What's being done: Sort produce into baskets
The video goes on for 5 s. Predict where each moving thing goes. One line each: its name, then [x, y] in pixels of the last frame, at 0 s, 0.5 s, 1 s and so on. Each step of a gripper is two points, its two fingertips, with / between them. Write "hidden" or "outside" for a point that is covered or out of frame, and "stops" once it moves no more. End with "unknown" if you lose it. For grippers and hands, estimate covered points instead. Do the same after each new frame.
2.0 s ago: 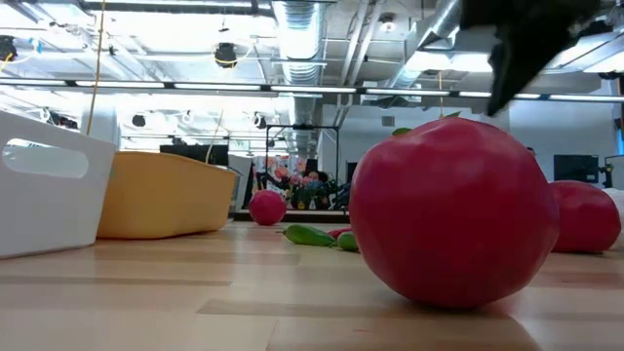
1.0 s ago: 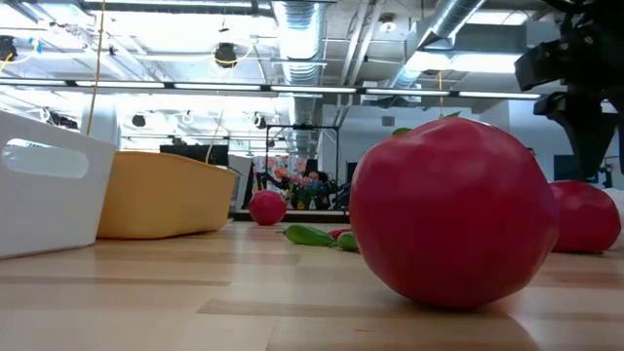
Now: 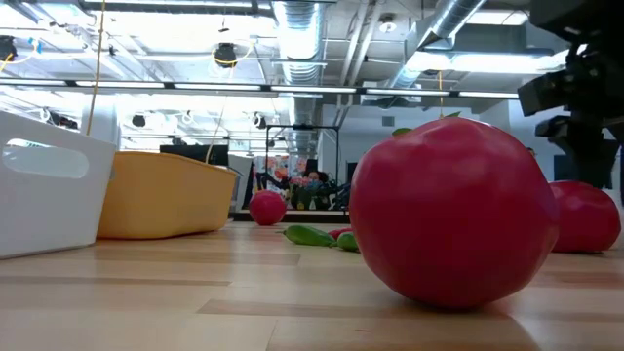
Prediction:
white crumpled object: [613, 215] [613, 215] [609, 214] [572, 168] [419, 21] hidden hidden hidden hidden hidden hidden
dark red tomato: [570, 216] [570, 216] [566, 216] [556, 216] stops
robot's left gripper: outside outside outside [118, 6]/outside outside outside outside outside outside outside outside
robot's right gripper: outside/[592, 203] outside/[594, 207] [622, 201]/[595, 200] [581, 138]/[559, 146] outside/[422, 13] outside outside outside outside outside outside

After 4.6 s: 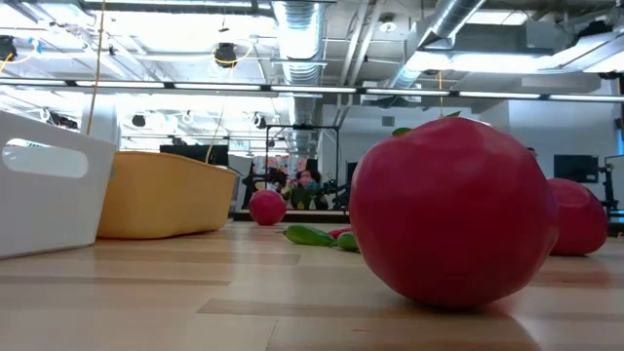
robot's right gripper: outside outside outside outside outside outside outside outside/[389, 48] [413, 10]/[360, 69] [417, 11]/[350, 75] outside/[365, 79]

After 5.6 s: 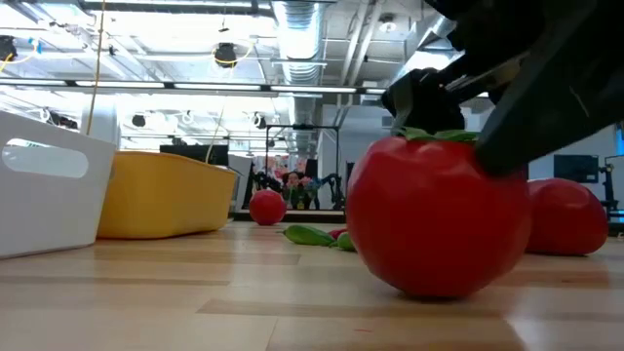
red tomato with green leaves: [439, 215] [436, 216] [404, 204] [279, 151] [131, 88] [39, 59] [25, 113] [14, 187] [30, 194] stops
robot's right gripper: [489, 155]/[382, 185] [477, 175]/[378, 199] [447, 158]/[365, 186] outside/[225, 24] outside/[134, 24] outside/[68, 72] outside/[73, 71] outside/[107, 37] outside outside outside

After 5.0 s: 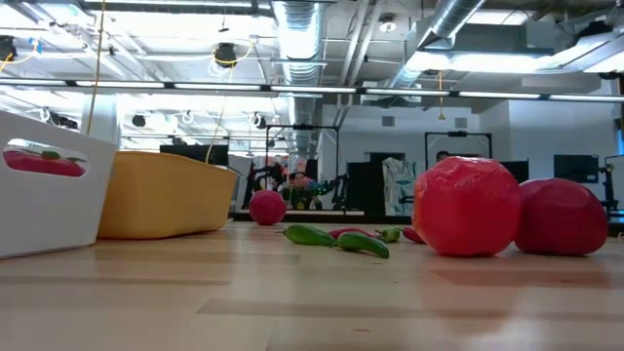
glossy orange-red tomato: [467, 207] [467, 207] [467, 207] [467, 207] [466, 207] [453, 193] [363, 106] [108, 48] [12, 24] hidden hidden
robot's left gripper: outside outside [395, 53]/[429, 10] [438, 122]/[484, 105] [448, 180]/[507, 185] [450, 197]/[490, 203] [361, 109]/[368, 84] [120, 53]/[72, 17] [3, 27]/outside [11, 34]/outside [32, 37]/outside
robot's right gripper: outside outside outside [491, 24]/[487, 36] [498, 72]/[493, 83] [492, 77]/[488, 91] [502, 79]/[493, 96] stops

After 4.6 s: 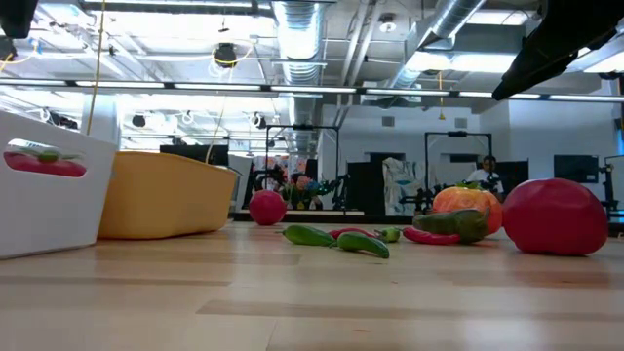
dark red tomato: [556, 216] [556, 216] [556, 216] [556, 216] [544, 212] [471, 152] [284, 61] [97, 48] [48, 59] [5, 68] hidden
robot's left gripper: [12, 35]/outside [40, 38]/outside [78, 41]/outside [80, 39]/outside [81, 39]/outside [120, 26]/outside outside outside outside stops
robot's right gripper: [502, 79]/[493, 96] [502, 79]/[494, 96] [538, 72]/[517, 106] [558, 171]/[529, 173] [562, 239]/[536, 222] [494, 174]/[478, 189] [286, 45]/[298, 102] [38, 5]/[101, 73] outside/[18, 102] outside/[17, 97] outside/[25, 65]

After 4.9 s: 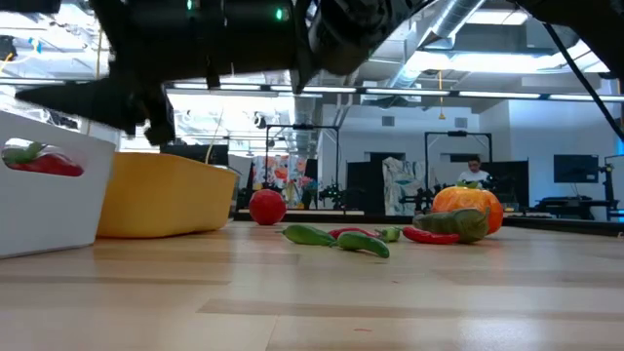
robot's left gripper: outside outside outside [252, 58]/[249, 52] [273, 138]/[271, 138] [275, 167]/[276, 167] [276, 178]/[279, 178] [273, 180]/[275, 182] [274, 179]/[277, 182] [271, 186]/[272, 192] [272, 187]/[273, 192]
robot's right gripper: outside/[21, 87] [107, 32]/[164, 84] [293, 27]/[310, 45] [380, 59]/[396, 54] [423, 100]/[439, 94] [437, 134]/[455, 125] [432, 132]/[451, 126] [430, 131]/[449, 125] [426, 129]/[446, 124] stops

